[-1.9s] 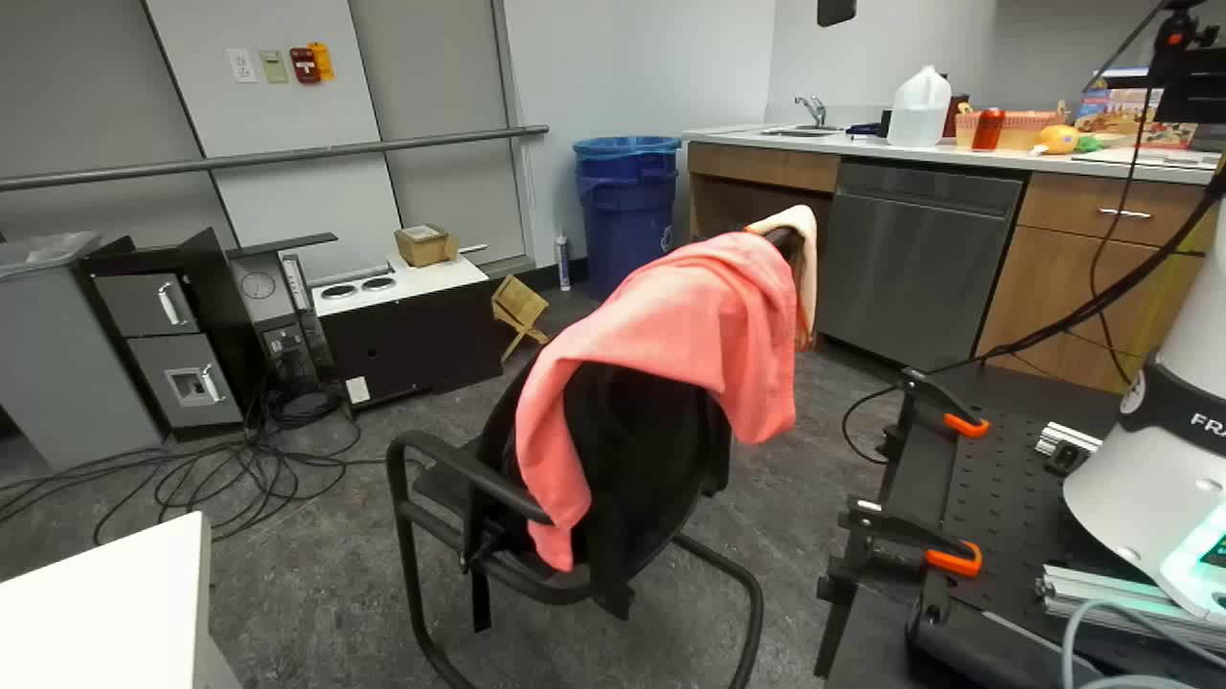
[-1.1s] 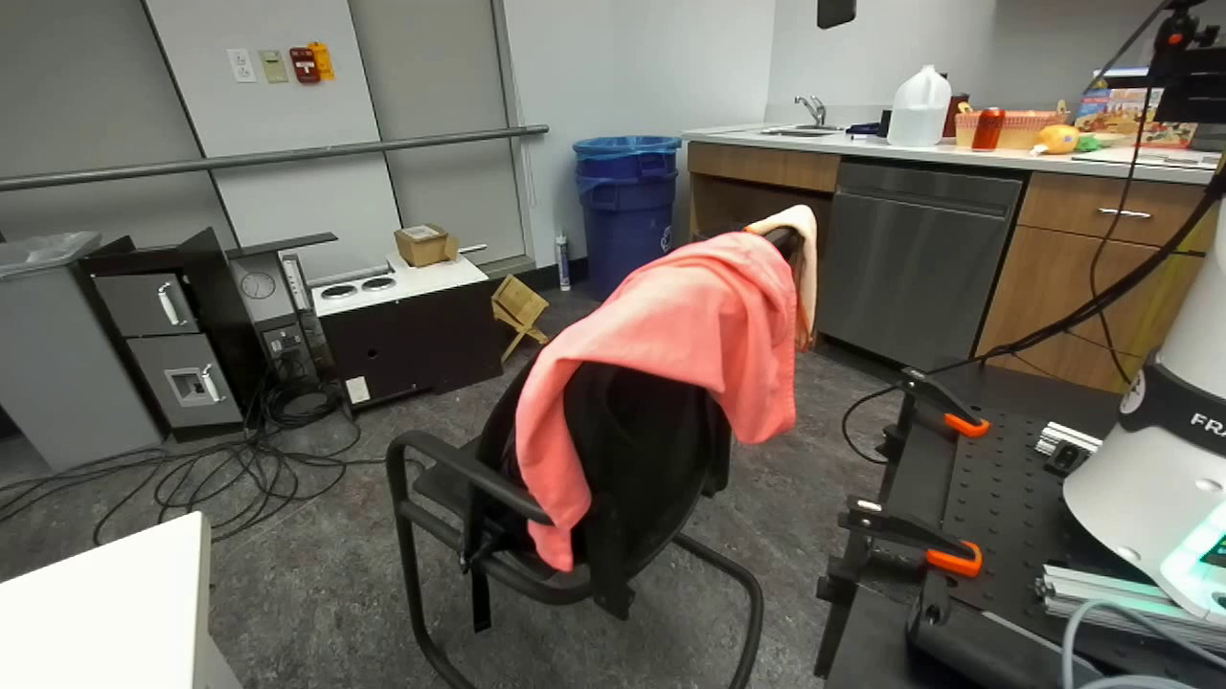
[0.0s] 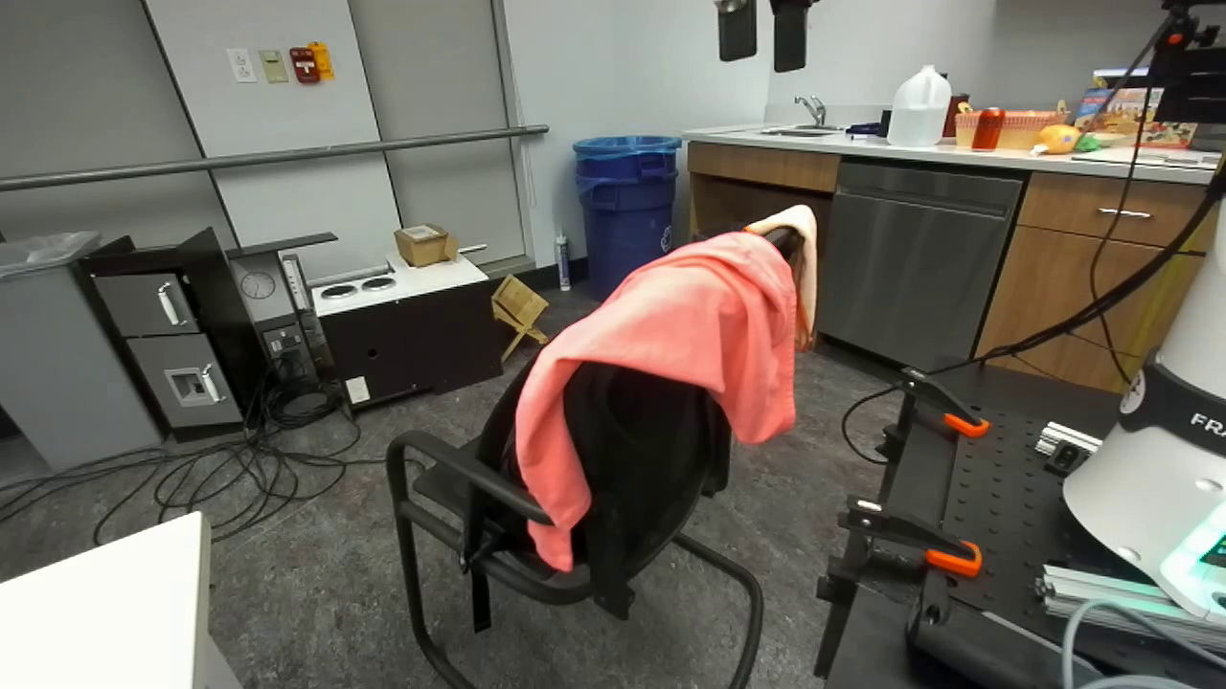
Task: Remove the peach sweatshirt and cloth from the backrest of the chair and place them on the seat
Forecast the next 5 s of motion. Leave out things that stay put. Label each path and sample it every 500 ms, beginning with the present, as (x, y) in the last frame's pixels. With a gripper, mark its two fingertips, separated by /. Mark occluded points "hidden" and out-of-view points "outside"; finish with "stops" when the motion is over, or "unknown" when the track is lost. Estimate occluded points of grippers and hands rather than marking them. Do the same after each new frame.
peach sweatshirt: (655, 356) (655, 356) (655, 356) (655, 356) (655, 356) (648, 333) (642, 311) (621, 280) (567, 234) (534, 203) (497, 155)
gripper: (787, 67)/(738, 58) (734, 117)/(697, 131) (717, 167)/(681, 190) (716, 211)/(682, 238) (719, 238)/(685, 264) (703, 254)/(686, 264) (679, 220)/(676, 221) (596, 103)/(593, 104) outside outside outside

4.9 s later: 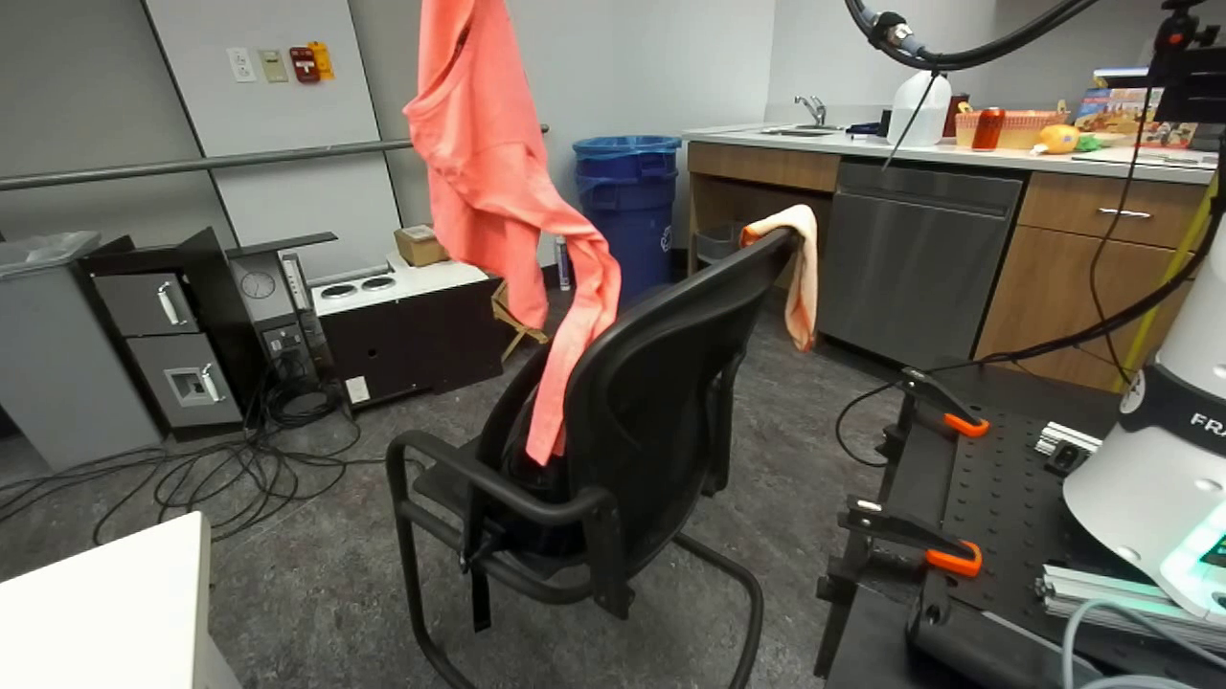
peach sweatshirt: (498, 159) (488, 123) (479, 50) (500, 130) (521, 211) (534, 264) hidden hidden hidden hidden hidden
gripper: outside outside outside outside (497, 13)/(493, 11) (579, 84)/(573, 83) (634, 61)/(595, 60) (665, 9)/(611, 14) (698, 30)/(654, 40) (726, 100)/(690, 114) (757, 157)/(725, 174)

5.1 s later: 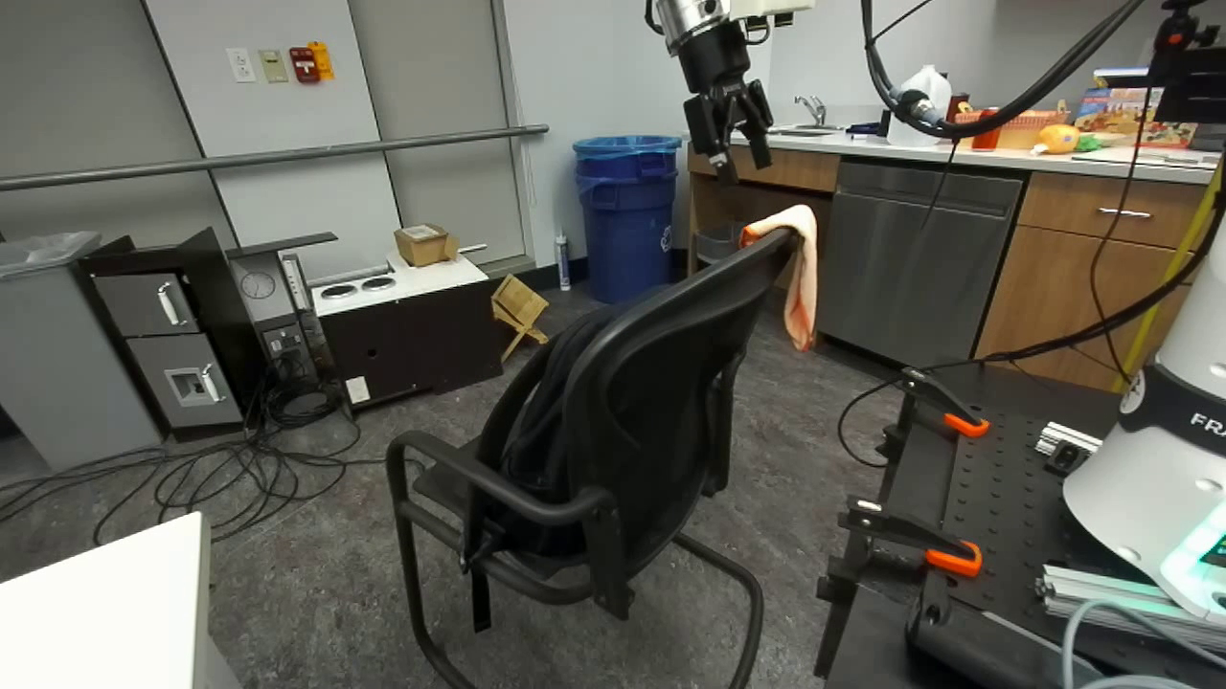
small light orange cloth: (791, 262) (791, 262) (791, 262) (785, 257) (779, 251) (702, 199) (615, 140) hidden hidden hidden hidden
gripper: (764, 167)/(733, 184) (780, 190)/(750, 210) (782, 207)/(753, 228) (779, 220)/(767, 231) (759, 221)/(757, 222) (683, 162)/(680, 163) (613, 82)/(610, 83) (600, 59)/(578, 63) (622, 49)/(572, 57) (653, 41)/(603, 52) (685, 20)/(635, 26)

